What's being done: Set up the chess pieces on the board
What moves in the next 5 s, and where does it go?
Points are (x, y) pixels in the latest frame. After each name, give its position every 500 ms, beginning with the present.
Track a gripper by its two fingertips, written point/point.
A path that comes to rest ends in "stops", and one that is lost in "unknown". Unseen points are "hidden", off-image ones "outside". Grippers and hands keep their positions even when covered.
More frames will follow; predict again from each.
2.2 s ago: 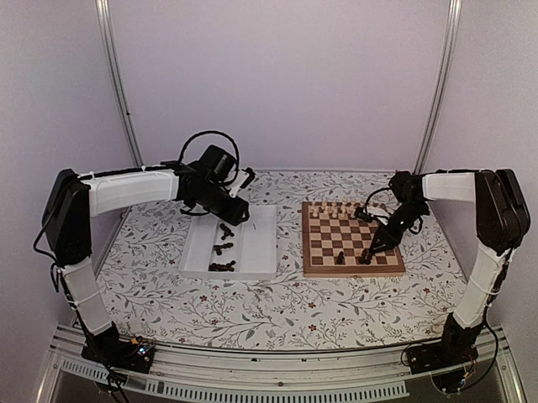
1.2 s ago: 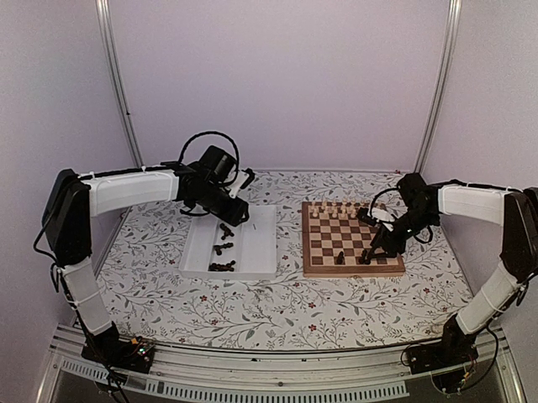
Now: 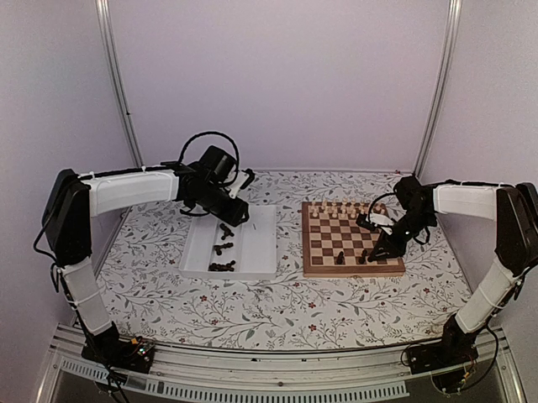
dark chess pawn: (218, 250) (218, 250) (218, 250) (218, 250) (220, 248) (239, 240) (284, 232) (307, 245) (316, 248) stops
robot's left gripper: (234, 212)/(247, 219) (234, 213)/(246, 221) (226, 224)/(234, 229) (219, 241)/(225, 245) (218, 250)/(222, 253) (239, 235)/(241, 237) (297, 231)/(299, 233) (314, 242)/(315, 244) (317, 246)/(319, 248) (315, 247)/(320, 252) (304, 235)/(315, 246)
robot's right gripper: (373, 258)/(375, 253) (378, 253)/(381, 243) (388, 207)/(402, 188) (379, 225)/(388, 209) (378, 226)/(387, 211) (377, 228)/(386, 212) (377, 230)/(386, 215) (372, 234)/(382, 219) stops

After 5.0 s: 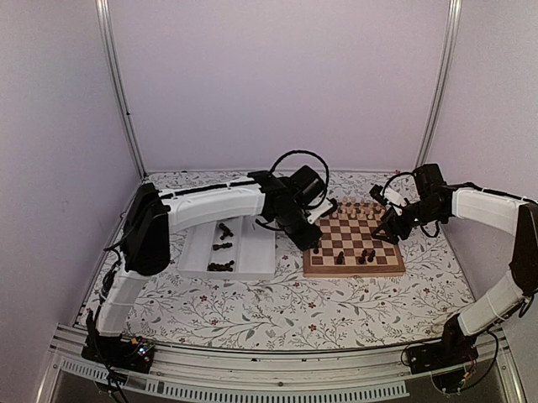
dark chess rook: (214, 268) (214, 268) (214, 268) (214, 268) (217, 266) (246, 253) (275, 240) (309, 255) (317, 259) stops
robot's left gripper: (304, 235)/(315, 246) (228, 246)/(235, 253) (211, 257)/(216, 263) (209, 263)/(215, 269) (212, 266)/(217, 271) (222, 251)/(225, 254) (276, 235)/(278, 237) (312, 253)/(314, 255) (317, 257)/(319, 259) (317, 255)/(319, 257) (314, 252)/(321, 260)

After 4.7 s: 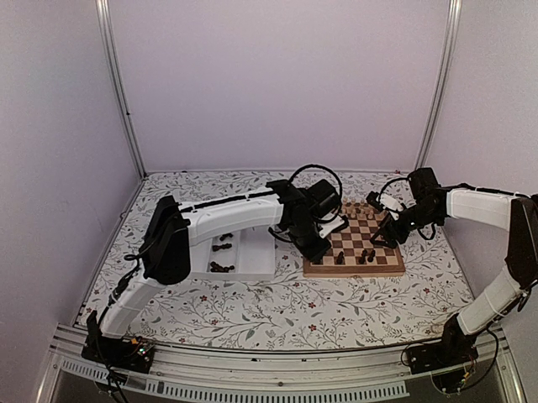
tall dark chess piece: (223, 246) (223, 246) (223, 246) (223, 246) (223, 246) hidden hidden (249, 218) (268, 222) (270, 222) (292, 220)
robot's left gripper: (316, 256)/(319, 258) (314, 251)/(322, 260) (266, 224)/(274, 232) (222, 237)/(227, 243) (217, 242)/(223, 250) (218, 249)/(222, 253) (217, 251)/(220, 254) (253, 221)/(255, 224) (269, 226)/(270, 229) (270, 226)/(271, 228) (259, 223)/(266, 233)
robot's right gripper: (371, 241)/(381, 226) (371, 243)/(380, 228) (370, 244)/(380, 229) (370, 245)/(379, 230) (370, 246)/(379, 231) (370, 246)/(379, 231) (368, 240)/(376, 226) (318, 200)/(320, 187) (276, 214)/(277, 205) (270, 220)/(270, 216) (280, 218)/(280, 216)

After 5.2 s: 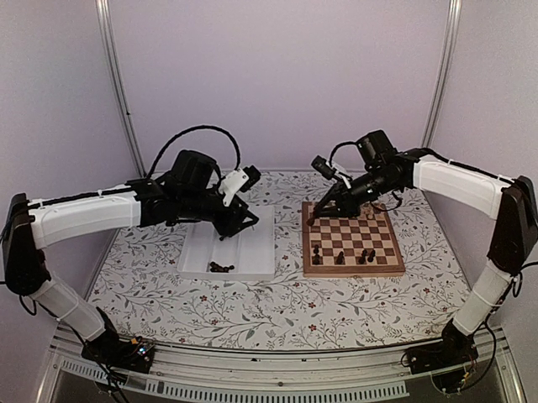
tall dark chess piece: (313, 218) (343, 251) (348, 254) stops
robot's left gripper: (248, 209)/(258, 221) (214, 158)/(245, 181) (214, 168)/(239, 186) (218, 172)/(241, 190) (221, 175)/(244, 193) (225, 189)/(240, 199) (216, 233)/(229, 241) (216, 258)/(229, 267) (212, 266)/(225, 275) (216, 255)/(228, 264) (210, 256)/(223, 263)
robot's right gripper: (315, 214)/(316, 212) (346, 243)/(347, 240) (350, 248)/(351, 244) (350, 254)/(351, 251) (349, 257)/(353, 249) (348, 239)/(353, 227) (345, 245)/(349, 232) stops

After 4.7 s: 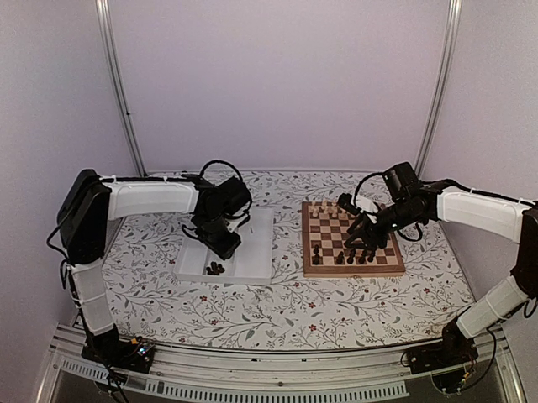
robot's left gripper: (216, 247)/(229, 257) (207, 266)/(220, 272) (215, 267)/(227, 272) (215, 260)/(221, 262) (213, 251)/(220, 254) (214, 260)/(223, 263) (208, 267)/(219, 269) (209, 264)/(213, 265) (206, 260)/(214, 264) (212, 265)/(219, 268) (215, 258)/(218, 259)
robot's right gripper: (346, 245)/(349, 232) (346, 246)/(349, 234) (345, 246)/(349, 234) (345, 248)/(348, 236) (336, 236)/(339, 224) (332, 242)/(334, 230) (332, 246)/(334, 234) (330, 245)/(333, 234) (313, 244)/(314, 232) (315, 249)/(316, 238) (314, 249)/(315, 238)

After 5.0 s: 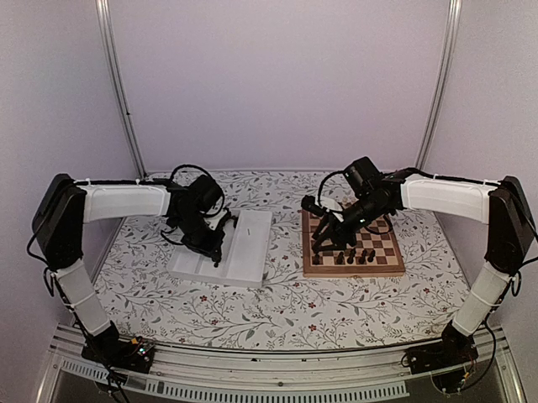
dark chess pawn: (217, 259) (237, 258) (251, 260) (262, 264) (264, 262) (267, 252) (261, 233) (252, 212) (259, 199) (261, 197) (265, 195)
robot's left gripper: (215, 255)/(219, 256) (235, 246)/(237, 247) (264, 260)/(265, 261) (268, 262)/(269, 263) (271, 259)/(272, 259) (272, 250)/(273, 249) (261, 249)/(263, 247) (252, 213)/(253, 210) (259, 196)/(259, 193) (259, 195)/(259, 191) (263, 193)/(263, 189)
robot's right gripper: (314, 249)/(314, 238) (298, 247)/(295, 231) (278, 260)/(271, 239) (275, 264)/(268, 244) (273, 263)/(268, 247) (273, 253)/(273, 247) (285, 256)/(285, 243) (267, 218)/(273, 201) (257, 216)/(265, 204) (258, 208)/(265, 196) (259, 200)/(264, 192)

